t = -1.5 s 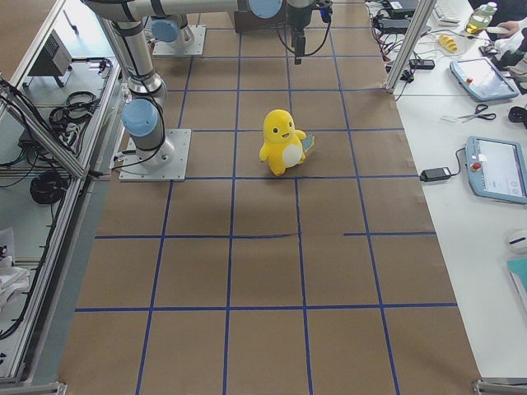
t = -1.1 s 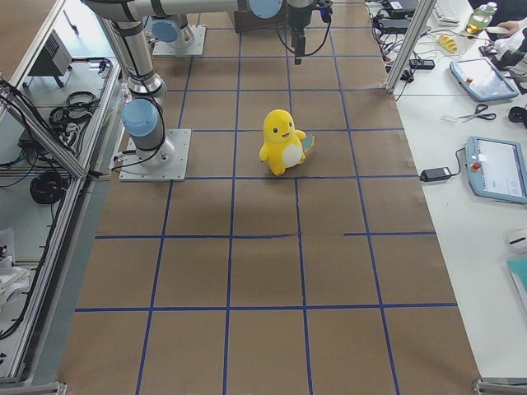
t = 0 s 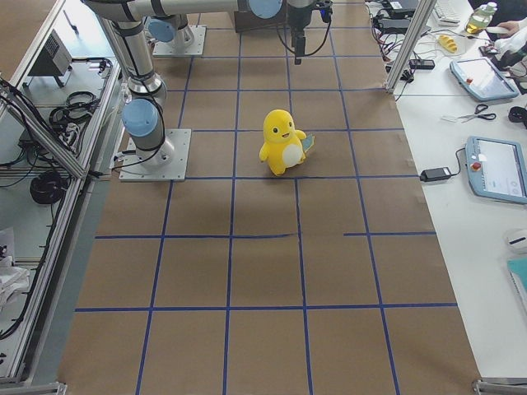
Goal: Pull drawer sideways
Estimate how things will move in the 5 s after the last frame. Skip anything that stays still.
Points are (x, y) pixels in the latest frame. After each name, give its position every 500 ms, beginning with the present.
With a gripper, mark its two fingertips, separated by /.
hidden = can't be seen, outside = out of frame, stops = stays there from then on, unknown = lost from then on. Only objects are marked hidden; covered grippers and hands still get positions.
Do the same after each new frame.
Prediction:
left gripper: outside outside (289, 8)/(281, 8) (290, 11)/(282, 11) (290, 13)/(282, 13) (290, 14)/(282, 14) (290, 15)/(282, 15) (290, 16)/(282, 16) (289, 18)/(281, 18) stops

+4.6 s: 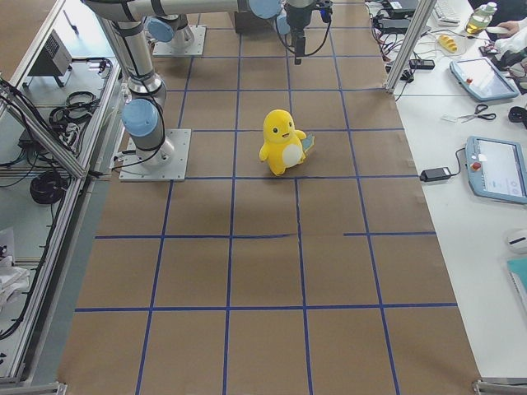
left gripper: (289, 20)/(281, 20) (288, 21)/(280, 21) (288, 22)/(280, 22) (287, 24)/(279, 24) (287, 25)/(279, 25) (286, 27)/(278, 27) (286, 28)/(278, 28) (286, 28)/(278, 28) (287, 25)/(278, 25) (287, 15)/(278, 15) (287, 5)/(278, 5)

